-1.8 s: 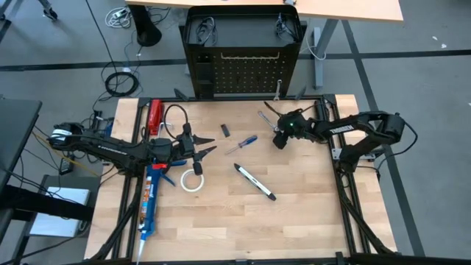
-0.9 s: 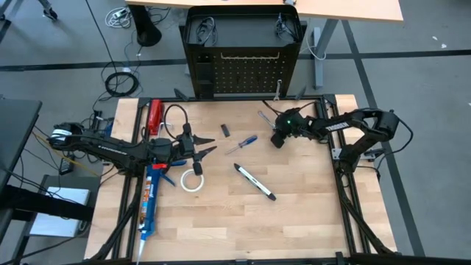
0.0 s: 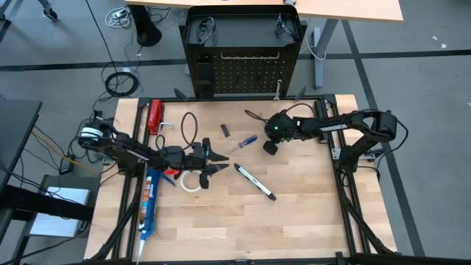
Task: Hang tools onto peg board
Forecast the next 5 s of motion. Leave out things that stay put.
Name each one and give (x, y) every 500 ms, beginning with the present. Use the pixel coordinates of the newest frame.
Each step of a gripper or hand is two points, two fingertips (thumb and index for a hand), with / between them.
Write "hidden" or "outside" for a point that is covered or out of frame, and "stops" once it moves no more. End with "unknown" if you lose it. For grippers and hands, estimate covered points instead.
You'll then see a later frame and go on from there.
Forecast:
silver and black spirit level: (255, 182) (255, 182) (255, 182) (255, 182) (255, 182) (255, 182) (255, 182) (255, 182) (250, 175) (244, 163) (227, 132)
robot's left gripper: (229, 159)/(229, 165) (228, 159)/(229, 165) (228, 159)/(229, 166) (228, 153)/(229, 159) (228, 154)/(229, 160) (228, 157)/(228, 163) (226, 152)/(228, 158) (225, 147)/(227, 154) (224, 147)/(226, 153) (212, 130)/(216, 137) (198, 117)/(203, 123)
robot's right gripper: (267, 136)/(267, 136) (262, 131)/(262, 131) (266, 129)/(271, 123) (263, 117)/(268, 112) (267, 123)/(271, 119) (264, 164)/(267, 158) (266, 191)/(269, 184) (269, 200)/(272, 193) (269, 195)/(270, 193) (263, 173)/(264, 170) (250, 136)/(251, 134)

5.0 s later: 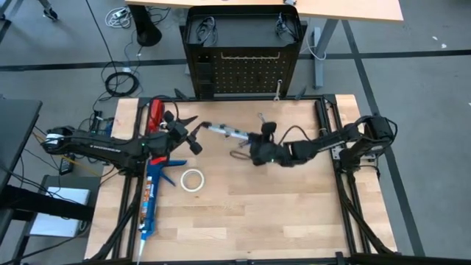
silver and black spirit level: (227, 132) (220, 121) (208, 111) (204, 102) (204, 97) (206, 94) stops
robot's left gripper: (198, 117)/(203, 123) (194, 117)/(199, 124) (193, 121)/(199, 128) (184, 122)/(190, 127) (178, 120)/(185, 125) stops
robot's right gripper: (250, 136)/(251, 134) (243, 120)/(243, 119) (227, 107)/(227, 106) (227, 100)/(226, 99) (226, 99)/(226, 98) (224, 92)/(224, 90) (226, 91)/(226, 89) stops

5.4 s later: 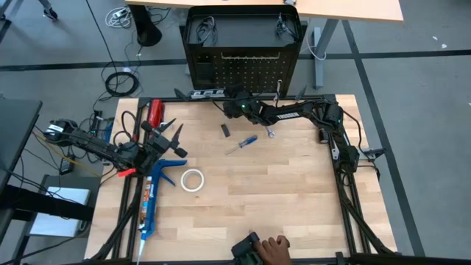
human hand: (256, 258)/(250, 231) (256, 258)/(251, 230) (257, 258)/(252, 228) (257, 258)/(251, 228) (259, 256)/(253, 226) (263, 256)/(257, 226) (265, 257)/(262, 231) outside outside outside outside
robot's left gripper: (176, 119)/(183, 124) (176, 119)/(183, 124) (176, 119)/(183, 124) (176, 119)/(183, 124) (176, 119)/(183, 124) (176, 120)/(183, 125) (176, 120)/(183, 125) (176, 120)/(183, 125) (177, 120)/(184, 126) (178, 121)/(184, 126) (195, 138)/(199, 146)
robot's right gripper: (229, 91)/(229, 88) (230, 91)/(230, 87) (230, 91)/(230, 87) (229, 91)/(229, 86) (232, 90)/(232, 85) (233, 88)/(233, 83) (240, 95)/(240, 90) (240, 102)/(240, 97) (226, 142)/(226, 136) (213, 166)/(213, 160) (228, 167)/(228, 162)

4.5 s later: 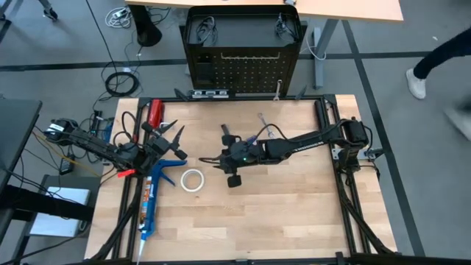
white tape roll: (192, 180) (192, 180) (192, 180) (192, 180) (192, 180) (191, 163) (191, 135) (193, 120) (199, 102) (198, 99) (199, 91)
robot's left gripper: (178, 121)/(184, 126) (195, 138)/(199, 146) (194, 180)/(193, 188) (191, 184)/(191, 192) (190, 185)/(189, 192) (194, 170)/(194, 172) (196, 135)/(196, 136) (195, 126)/(195, 128) (203, 109)/(204, 110) (203, 104)/(203, 104) (204, 95)/(205, 97)
robot's right gripper: (213, 166)/(213, 160) (228, 167)/(228, 162) (239, 166)/(238, 161) (241, 169)/(240, 164) (240, 168)/(239, 164) (247, 160)/(247, 156) (257, 145)/(258, 141) (263, 141)/(264, 137) (263, 135)/(264, 131) (267, 132)/(268, 130) (266, 132)/(267, 130)

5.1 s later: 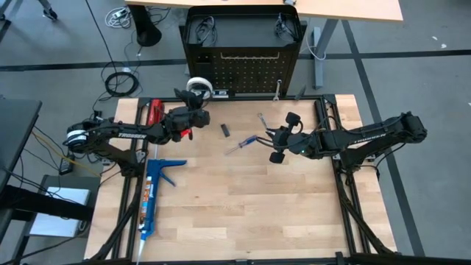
robot's left gripper: (204, 95)/(204, 96) (205, 95)/(205, 96) (205, 93)/(206, 94) (209, 92)/(209, 93) (208, 91)/(208, 92) (206, 93)/(206, 94) (205, 91)/(205, 95) (206, 91)/(207, 96) (208, 90)/(208, 97) (210, 94)/(210, 102) (218, 115)/(221, 123)

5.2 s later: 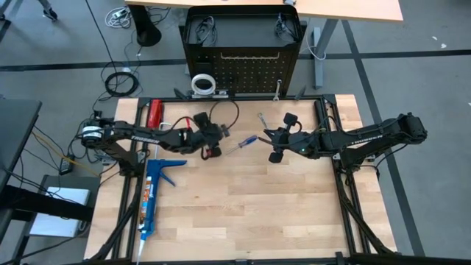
blue-handled screwdriver: (242, 144) (242, 144) (242, 144) (242, 144) (242, 144) (242, 144) (242, 145) (239, 139) (238, 117) (246, 79) (256, 44)
robot's left gripper: (217, 125)/(221, 134) (216, 142)/(218, 151) (217, 145)/(220, 154) (215, 141)/(219, 149) (218, 150)/(221, 159) (222, 156)/(224, 165) (222, 156)/(224, 166) (222, 153)/(224, 162) (225, 137)/(229, 146) (225, 132)/(230, 141) (226, 132)/(232, 141)
robot's right gripper: (265, 131)/(265, 130) (268, 124)/(269, 123) (267, 120)/(267, 119) (249, 125)/(250, 124) (246, 140)/(246, 136) (249, 144)/(249, 137) (253, 145)/(253, 135) (253, 143)/(253, 139) (251, 127)/(252, 122) (244, 100)/(245, 97) (254, 62)/(254, 60)

